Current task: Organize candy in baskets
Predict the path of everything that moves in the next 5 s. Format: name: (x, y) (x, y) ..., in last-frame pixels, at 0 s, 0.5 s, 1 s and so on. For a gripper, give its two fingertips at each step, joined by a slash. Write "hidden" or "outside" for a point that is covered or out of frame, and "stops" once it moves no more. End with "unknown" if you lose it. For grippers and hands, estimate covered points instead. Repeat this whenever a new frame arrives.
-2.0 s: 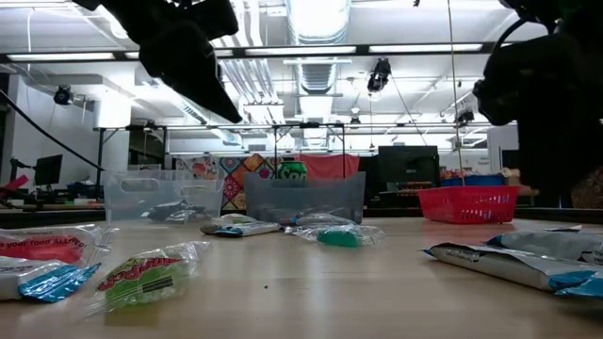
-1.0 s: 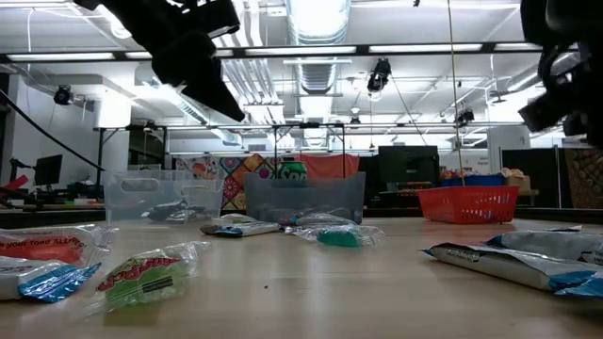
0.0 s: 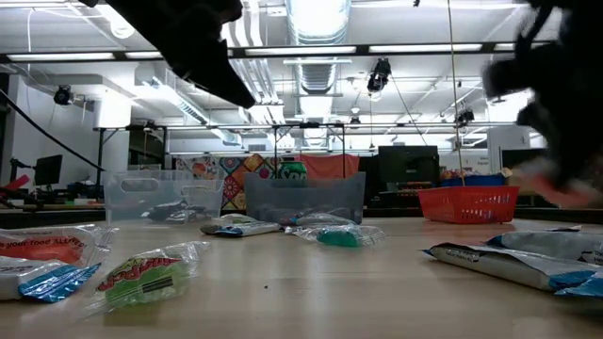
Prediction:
red wrapped ring pop: (558, 188) (347, 79) (322, 137) (328, 202) (333, 210) stops
teal wrapped ring pop: (339, 235) (339, 235) (339, 235) (339, 235) (339, 235) (339, 235) (341, 235) (340, 234) (318, 192) (284, 127) (286, 182)
robot's left gripper: (248, 104)/(249, 103) (246, 86)/(245, 82) (240, 108)/(239, 106) (245, 127)/(244, 127) (266, 133)/(265, 132) (297, 132)/(286, 135) (332, 185)/(323, 196) (325, 236)/(318, 249) (316, 185)/(316, 185) (268, 123)/(268, 123) (268, 158)/(269, 159)
robot's right gripper: (561, 190)/(560, 190) (331, 65)/(332, 65) (317, 128)/(320, 129) (316, 129)/(320, 131) (326, 49)/(327, 55) (418, 41)/(415, 52) (439, 74)/(435, 85) (436, 77)/(432, 87) (432, 78)/(428, 87) (409, 87)/(407, 94) (400, 100)/(399, 106)

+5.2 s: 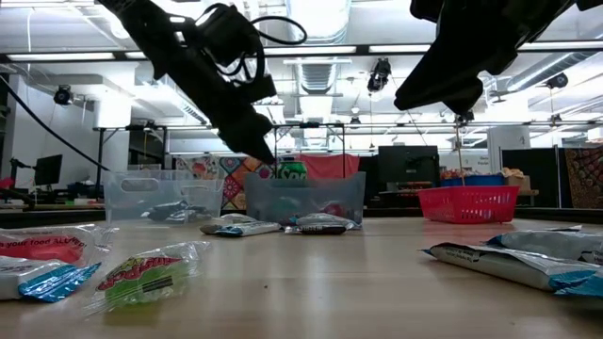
brown chocolate bar with white ends: (568, 233) (568, 233) (568, 233) (567, 233) (557, 233) (523, 233) (501, 234) (499, 234) (488, 232) (471, 231) (415, 179)
robot's left gripper: (267, 157)/(270, 160) (270, 140)/(274, 145) (275, 100)/(275, 103) (278, 95)/(279, 97) (279, 94)/(280, 96) (279, 93)/(281, 95) (280, 93)/(281, 94) (280, 93)/(281, 94) (280, 93)/(282, 94) (284, 91)/(283, 89) (295, 92)/(287, 88)
robot's right gripper: (400, 100)/(399, 106) (400, 100)/(399, 106) (532, 180)/(527, 184) (588, 200)/(576, 199) (555, 224)/(544, 221) (529, 231)/(520, 226) (508, 211)/(502, 209) (521, 216)/(495, 205) (510, 241)/(490, 231) (484, 236)/(484, 236) (432, 184)/(432, 184)

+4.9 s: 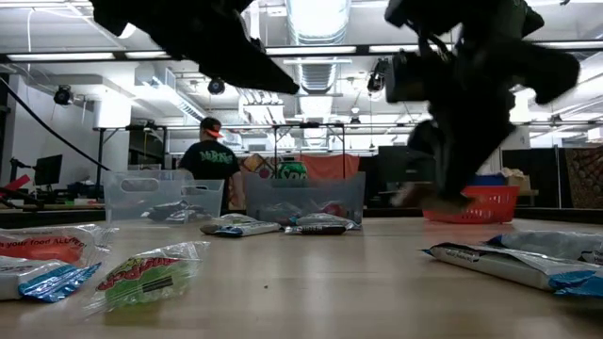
brown chocolate bar with white ends: (432, 199) (362, 116) (337, 83) (290, 93) (208, 134) (171, 180) (167, 208) (167, 208) (167, 208) (167, 208) hidden
robot's left gripper: (292, 88)/(287, 84) (316, 98)/(303, 91) (326, 71)/(320, 66) (290, 93)/(289, 92) (190, 129)/(190, 129) (171, 164)/(172, 165) (169, 160)/(176, 167) (210, 129)/(213, 131) (251, 150)/(252, 151) (239, 208)/(246, 225) (238, 224)/(242, 233)
robot's right gripper: (450, 201)/(450, 201) (364, 102)/(364, 102) (334, 72)/(334, 73) (320, 94)/(320, 100) (318, 81)/(322, 90) (321, 88)/(323, 93) (327, 93)/(331, 103) (358, 127)/(360, 133) (366, 132)/(368, 138) (373, 129)/(373, 135) (370, 126)/(371, 132)

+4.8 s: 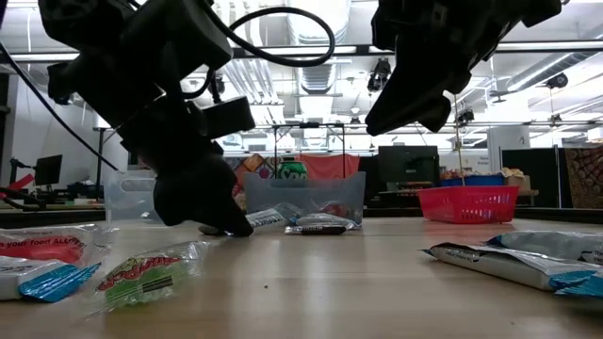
robot's left gripper: (238, 219)/(244, 234) (236, 226)/(238, 230) (236, 202)/(236, 202) (236, 198)/(237, 200) (233, 202)/(235, 211) (231, 229)/(236, 240) (234, 234)/(234, 235) (234, 224)/(234, 224) (223, 241)/(223, 241) (223, 233)/(223, 233) (218, 231)/(218, 231)
robot's right gripper: (370, 126)/(371, 132) (370, 126)/(371, 132) (368, 127)/(369, 132) (367, 128)/(368, 132) (362, 135)/(362, 139) (354, 151)/(355, 154) (349, 148)/(350, 151) (311, 174)/(319, 182) (279, 193)/(301, 207) (270, 227)/(280, 221) (251, 242)/(253, 237)

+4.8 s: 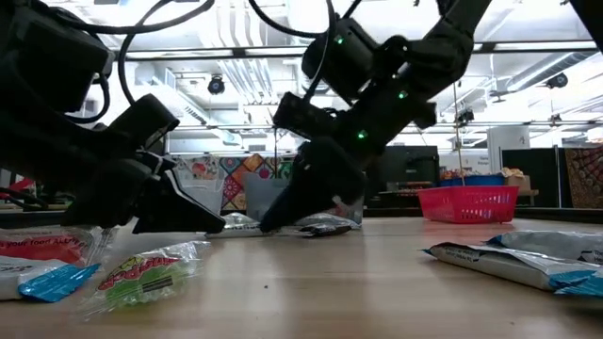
white and blue protein bar: (249, 230) (258, 225) (268, 220) (307, 190) (388, 142) (449, 169) hidden hidden hidden hidden hidden
robot's left gripper: (217, 231)/(217, 231) (218, 225)/(218, 225) (223, 158)/(223, 158) (206, 64)/(206, 64) (200, 43)/(200, 43) (200, 48)/(200, 48) (203, 59)/(203, 59) (205, 74)/(205, 74) (207, 78)/(207, 78) (211, 49)/(211, 49) (215, 73)/(215, 73)
robot's right gripper: (263, 229)/(266, 222) (250, 266)/(251, 261) (247, 255)/(248, 252) (274, 179)/(274, 182) (396, 137)/(396, 137) (461, 170)/(467, 168) (448, 180)/(462, 176) (417, 164)/(429, 166) (394, 141)/(389, 142) (346, 200)/(346, 196) (343, 222)/(344, 220)

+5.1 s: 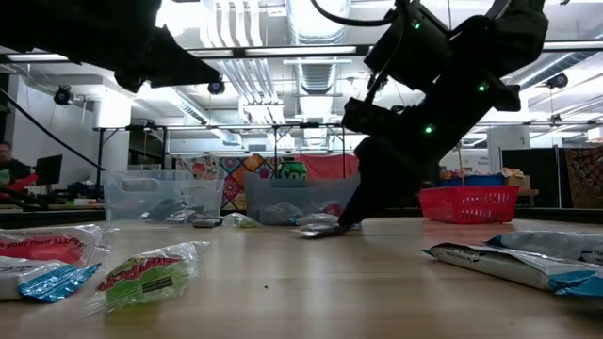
dark brown and silver candy bar: (321, 231) (315, 234) (315, 234) (315, 230) (316, 224) (314, 225) (308, 229) (306, 233) (298, 165) (279, 88) (257, 24)
robot's left gripper: (216, 75)/(216, 75) (229, 109)/(229, 109) (284, 192)/(284, 192) (292, 229)/(292, 229) (281, 250)/(281, 250) (279, 254)/(279, 254) (279, 254)/(279, 254) (279, 253)/(279, 253) (255, 222)/(255, 222) (231, 51)/(231, 51) (215, 41)/(206, 22)
robot's right gripper: (343, 225)/(344, 224) (327, 194)/(327, 194) (332, 199)/(332, 199) (342, 209)/(342, 208) (339, 204)/(339, 204) (330, 203)/(330, 203) (317, 223)/(324, 232) (301, 227)/(305, 234) (305, 189)/(305, 191) (286, 68)/(286, 69) (268, 15)/(268, 16)

